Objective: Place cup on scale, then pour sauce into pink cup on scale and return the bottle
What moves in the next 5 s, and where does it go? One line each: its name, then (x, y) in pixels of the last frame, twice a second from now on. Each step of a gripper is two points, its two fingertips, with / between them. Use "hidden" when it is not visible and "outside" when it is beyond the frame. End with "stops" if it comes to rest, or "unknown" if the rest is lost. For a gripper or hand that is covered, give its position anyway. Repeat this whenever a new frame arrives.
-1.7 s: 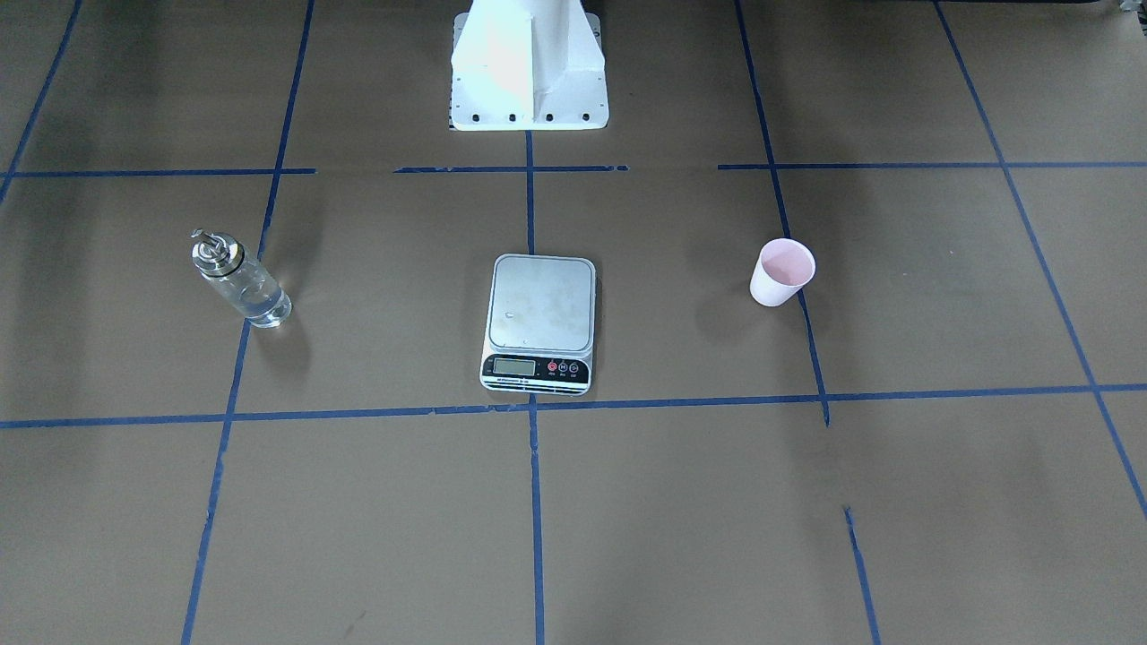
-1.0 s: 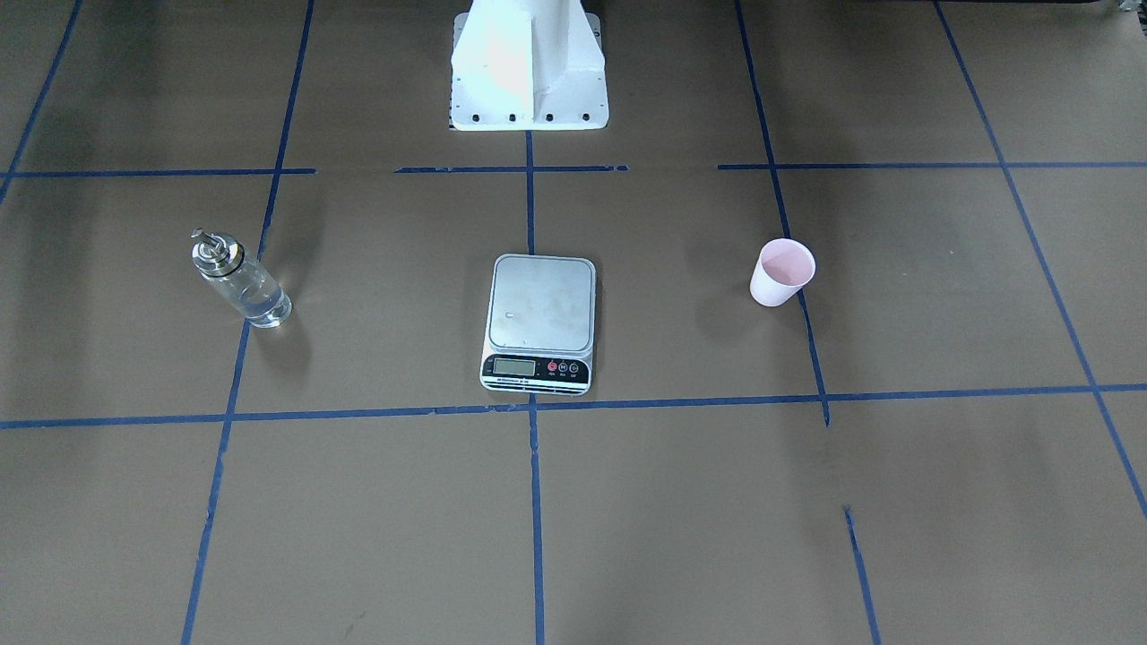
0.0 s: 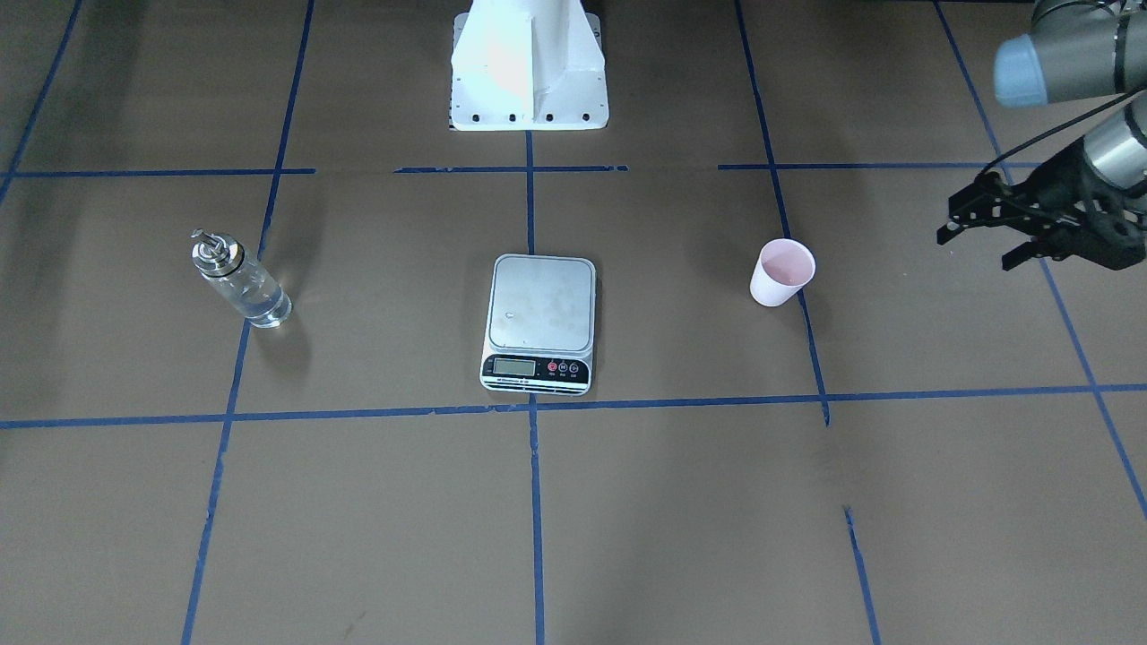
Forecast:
pink cup: (781, 272) (781, 272) (780, 271) (776, 269) (773, 267) (703, 269) (614, 272) (564, 288) (548, 292) stops
robot's left gripper: (1003, 265)/(943, 240) (905, 261)/(846, 242) (863, 272)/(807, 256) (833, 279)/(783, 263) (804, 272)/(794, 269) (763, 271)/(762, 271) (644, 265)/(642, 265) (583, 282)/(581, 282) (572, 281)/(570, 282) (571, 279)/(569, 279) (579, 266)/(551, 266)

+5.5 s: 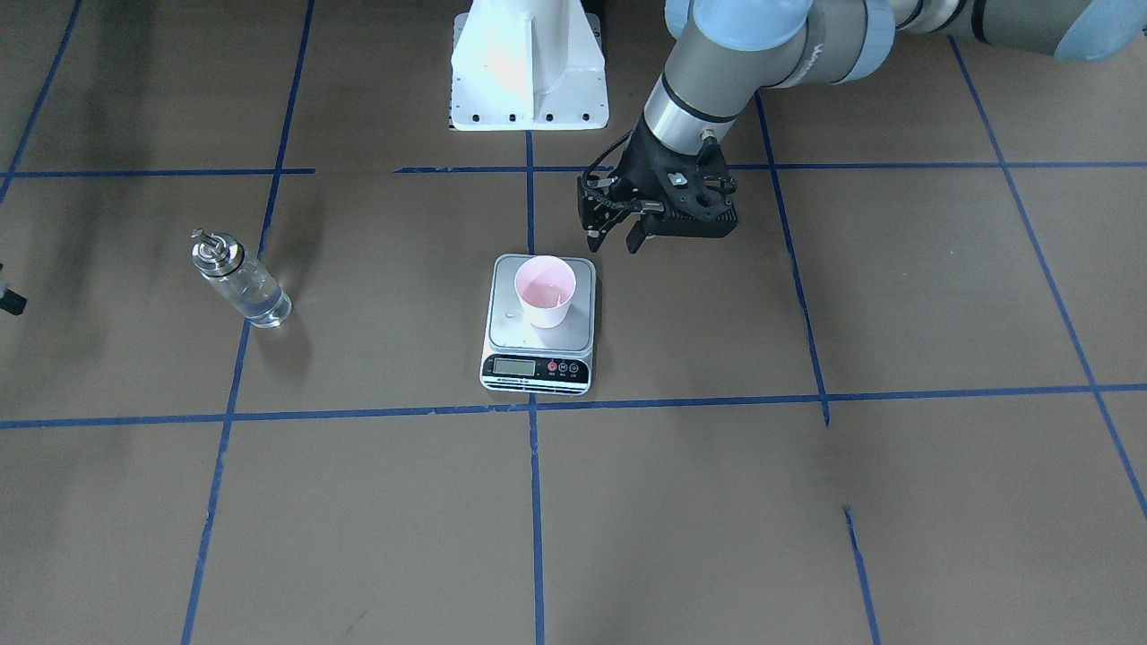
robot's left gripper: (628, 247)/(593, 245) (652, 251)/(616, 250) (672, 265)/(635, 264) (690, 275)/(653, 274) (701, 280)/(664, 280) stops
robot's right gripper: (22, 307)/outside (136, 240)/(89, 271) (239, 189)/(195, 219) (291, 200)/(245, 224) (300, 224)/(246, 243) (293, 235)/(233, 250) (278, 251)/(215, 259) (281, 267)/(219, 274) (279, 273)/(217, 278) (281, 282)/(219, 287) (280, 291)/(217, 294)

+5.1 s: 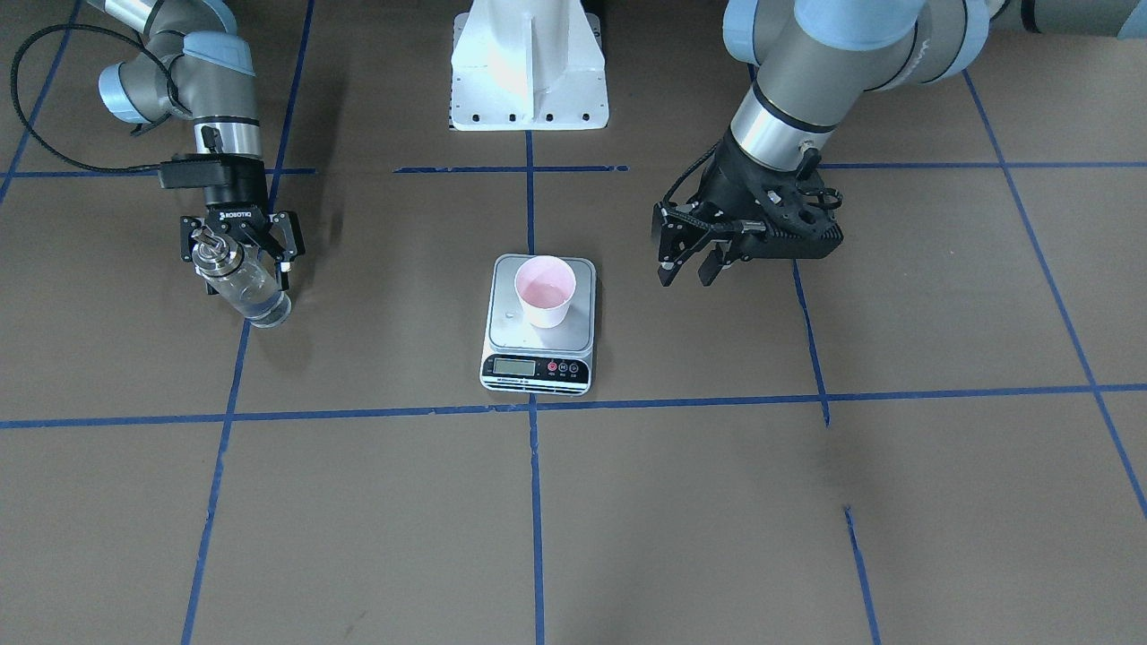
clear glass bottle with metal spout: (244, 281) (244, 281) (244, 281) (248, 281) (269, 279) (313, 277) (352, 276) (383, 276) (398, 277) (407, 280) (416, 282)
robot's left gripper: (701, 279)/(663, 279) (701, 279)/(664, 279) (702, 281)/(664, 281) (704, 283)/(666, 283) (703, 282)/(665, 281) (702, 277)/(665, 277) (712, 269)/(676, 268) (728, 262)/(693, 262) (744, 265)/(709, 264) (763, 264)/(728, 262) (771, 264)/(737, 262)
robot's right gripper: (281, 291)/(217, 294) (285, 294)/(221, 297) (284, 295)/(223, 299) (278, 300)/(232, 303) (297, 301)/(249, 305) (345, 304)/(294, 307) (379, 301)/(327, 302) (405, 301)/(354, 300) (421, 303)/(373, 297) stops

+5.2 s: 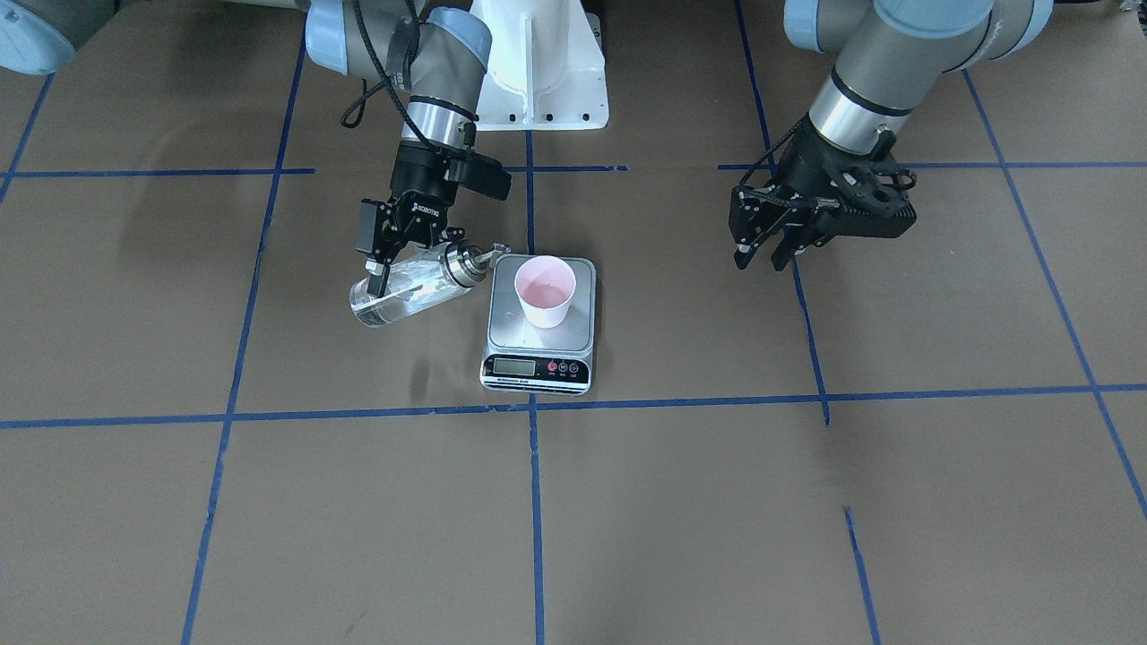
clear glass bottle with metal spout: (419, 283) (418, 285) (416, 287) (420, 292) (423, 297) (423, 297) (423, 297) (422, 294) (418, 288) (409, 276) (401, 265)
robot's left gripper: (773, 265)/(739, 263) (794, 266)/(759, 264) (809, 268)/(774, 264) stops
robot's right gripper: (416, 301)/(378, 295) (412, 301)/(379, 295) (404, 303)/(376, 297) (402, 310)/(379, 304) (404, 313)/(386, 306) (403, 312)/(391, 303) (398, 313)/(390, 304) (395, 312)/(391, 301) (390, 305)/(388, 293) (383, 297)/(381, 283) (373, 283)/(367, 269)

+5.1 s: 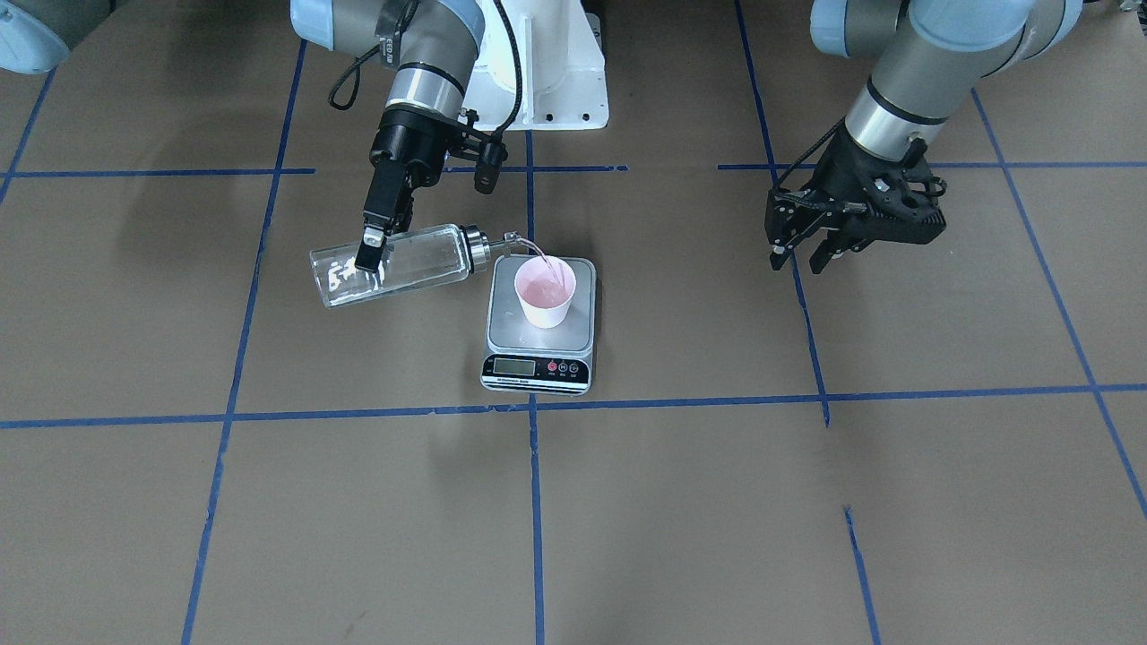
clear glass bottle with metal spout: (400, 263) (395, 262) (391, 261) (387, 258) (382, 256) (377, 253) (328, 262) (275, 272) (241, 283) (235, 297) (237, 300)
robot's left gripper: (811, 268)/(774, 264) (811, 268)/(774, 264) (811, 267)/(774, 263) (810, 266)/(773, 262) (809, 263)/(772, 259) (810, 262)/(772, 258) (810, 261)/(770, 256) (810, 252)/(765, 246) (813, 251)/(761, 244) stops
robot's right gripper: (372, 283)/(366, 268) (369, 282)/(363, 267) (369, 278)/(357, 264) (374, 283)/(347, 270) (396, 284)/(354, 278) (390, 278)/(339, 274) (354, 287)/(300, 283) (304, 297)/(251, 292) (276, 311)/(228, 307) (269, 321)/(222, 317) (269, 324)/(222, 320)

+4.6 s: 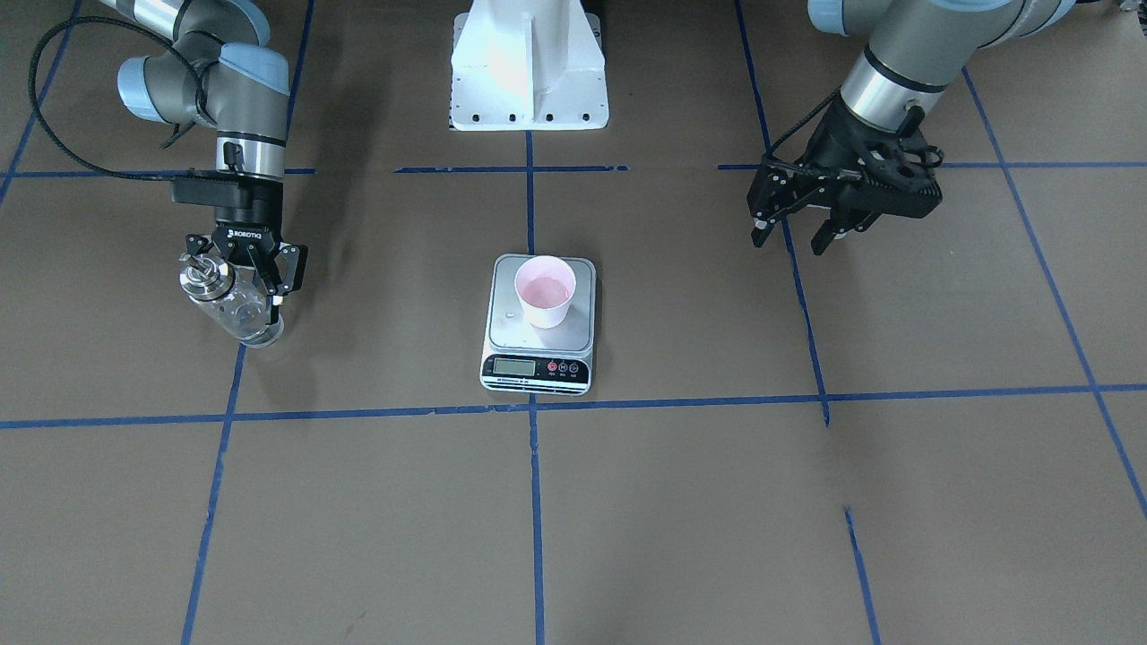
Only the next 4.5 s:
robot's left gripper: (812, 249)/(757, 241) (811, 248)/(756, 239) (811, 247)/(756, 239) (811, 247)/(756, 238) (811, 247)/(756, 238) (810, 246)/(755, 237) (810, 246)/(755, 237) (811, 246)/(756, 237) (834, 245)/(779, 237) (939, 252)/(882, 240)
robot's right gripper: (268, 324)/(221, 319) (270, 324)/(224, 319) (278, 319)/(232, 315) (283, 317)/(237, 313) (294, 310)/(228, 305) (300, 300)/(234, 296) (291, 265)/(225, 264) (237, 240)/(173, 241) (143, 254)/(70, 256) outside

